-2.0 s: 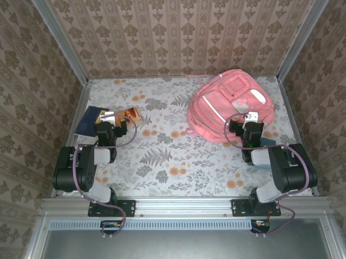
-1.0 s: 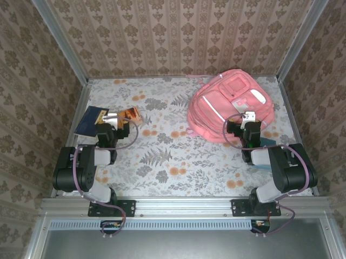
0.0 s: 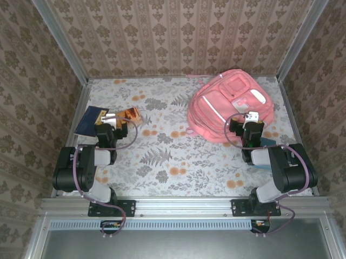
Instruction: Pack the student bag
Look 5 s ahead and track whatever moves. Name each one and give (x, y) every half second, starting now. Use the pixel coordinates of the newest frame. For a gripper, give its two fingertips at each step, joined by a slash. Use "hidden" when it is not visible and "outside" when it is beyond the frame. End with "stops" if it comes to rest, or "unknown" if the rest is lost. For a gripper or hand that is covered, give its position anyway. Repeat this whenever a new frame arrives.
pink backpack: (230, 106) (230, 106) (230, 106) (216, 114) (201, 121) (190, 129) (184, 132) (181, 128) (178, 124) stops
robot's left gripper: (102, 123)/(121, 123) (103, 124)/(122, 123) (101, 106)/(120, 102) (117, 117)/(134, 112) (123, 123)/(140, 118) (136, 125)/(149, 123) (169, 129)/(177, 128) (169, 130)/(178, 130) (182, 129)/(192, 133) (185, 132)/(192, 135) (185, 133)/(191, 135)
robot's right gripper: (236, 119)/(255, 121) (236, 119)/(255, 121) (237, 90)/(257, 95) (209, 104)/(225, 109) (185, 112)/(200, 114) (175, 129)/(191, 129) (207, 134)/(220, 139) (196, 118)/(208, 123) (212, 123)/(228, 129) (220, 133)/(235, 140) (220, 133)/(235, 140)

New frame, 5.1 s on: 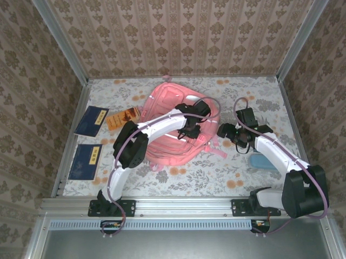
pink backpack: (178, 124) (177, 122) (177, 118) (176, 118) (175, 118) (175, 118) (175, 117) (176, 117) (176, 117) (177, 115) (178, 114)
robot's left gripper: (186, 133)/(190, 134) (187, 123)/(187, 123) (183, 114)/(183, 114) (180, 113)/(180, 113) (177, 110)/(177, 110) (177, 110)/(177, 110) (177, 109)/(177, 109) (177, 108)/(177, 108) (177, 108)/(177, 108) (179, 107)/(179, 107) (183, 106)/(183, 106)
robot's right gripper: (221, 133)/(234, 140) (209, 137)/(220, 138) (204, 138)/(209, 137) (203, 133)/(211, 132) (201, 131)/(206, 130) (199, 133)/(204, 132) (197, 135)/(203, 134) (198, 136)/(202, 135) (199, 135)/(199, 135) (191, 143)/(191, 142) (189, 144)/(194, 142)

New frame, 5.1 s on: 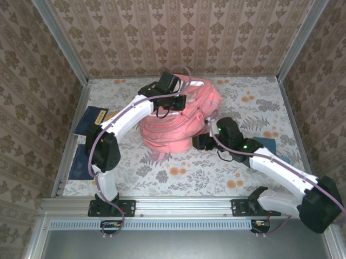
pink backpack: (178, 113) (177, 114) (177, 114) (174, 113) (172, 112) (171, 111) (170, 111) (169, 111) (172, 111) (175, 111) (179, 112)
robot's left gripper: (183, 105)/(183, 105) (183, 107)/(183, 107) (184, 108)/(184, 108) (178, 102)/(183, 103) (165, 121)/(174, 120) (174, 140)/(181, 139) (176, 140)/(182, 139) (179, 136)/(180, 136) (175, 137)/(175, 137) (164, 142)/(164, 142) (183, 144)/(183, 144)
robot's right gripper: (192, 139)/(201, 137) (197, 133)/(205, 138) (192, 129)/(196, 133) (189, 123)/(190, 125) (185, 124)/(186, 125) (183, 125)/(184, 126) (183, 125)/(184, 126) (183, 124)/(184, 125) (187, 124)/(187, 125) (194, 121)/(199, 127) (199, 129)/(206, 138)

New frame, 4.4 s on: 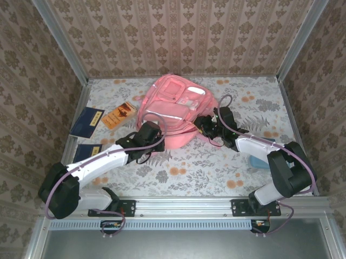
pink backpack: (175, 111) (178, 112) (182, 113) (187, 113) (193, 113) (194, 113) (195, 112) stops
robot's left gripper: (162, 142)/(162, 142) (180, 144)/(180, 144) (185, 145)/(185, 145) (177, 144)/(177, 144) (163, 139)/(163, 139) (165, 140)/(172, 143) (168, 139)/(176, 142) (157, 140)/(169, 143) (150, 139)/(165, 142) (150, 139)/(165, 142) (154, 141)/(167, 144)
robot's right gripper: (194, 122)/(197, 125) (199, 126)/(206, 135) (196, 133)/(200, 140) (204, 132)/(204, 132) (214, 129)/(214, 129) (213, 130)/(214, 130) (217, 121)/(224, 128) (196, 128)/(203, 136) (183, 124)/(188, 134) (184, 124)/(187, 134) (188, 127)/(188, 129)

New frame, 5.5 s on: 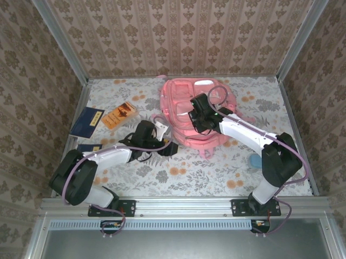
pink backpack: (198, 113) (198, 113) (198, 113) (198, 114) (197, 114) (197, 110) (196, 106) stops
navy book with yellow label: (85, 162) (85, 162) (85, 162) (85, 162) (85, 162) (85, 162) (85, 162) (88, 161) (92, 160) (95, 159) (130, 152)
robot's left gripper: (169, 143)/(178, 147) (183, 144)/(188, 147) (185, 143)/(187, 143) (182, 142)/(182, 142) (169, 138)/(169, 138) (165, 128)/(168, 129) (130, 121)/(144, 119) (105, 124)/(120, 116) (91, 151)/(104, 137) (101, 156)/(113, 142) (141, 150)/(153, 136)
robot's right gripper: (193, 119)/(193, 120) (192, 119)/(193, 120) (192, 119)/(192, 120) (194, 119)/(195, 120) (195, 120)/(195, 121) (197, 118)/(197, 118) (184, 108)/(194, 119) (187, 112)/(200, 122) (182, 119)/(196, 128) (180, 122)/(194, 130) (181, 122)/(194, 130)

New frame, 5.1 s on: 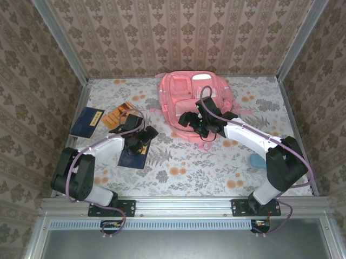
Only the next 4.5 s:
navy book with yellow label: (135, 151) (135, 151) (136, 151) (148, 155) (157, 158) (157, 158) (157, 157) (156, 156) (156, 154) (156, 145)
robot's left gripper: (142, 148)/(154, 136) (118, 142)/(129, 131) (112, 152)/(123, 142) (116, 155)/(127, 145) (131, 160)/(140, 152) (140, 163)/(147, 157) (143, 164)/(149, 158) (142, 164)/(150, 156) (147, 159)/(153, 153) (151, 152)/(151, 151)
robot's right gripper: (181, 123)/(194, 131) (157, 141)/(165, 142) (134, 159)/(141, 158) (156, 159)/(164, 159) (164, 149)/(173, 149) (167, 151)/(172, 150) (167, 151)/(171, 151) (167, 151)/(170, 151) (166, 151)/(170, 151) (167, 150)/(175, 151)

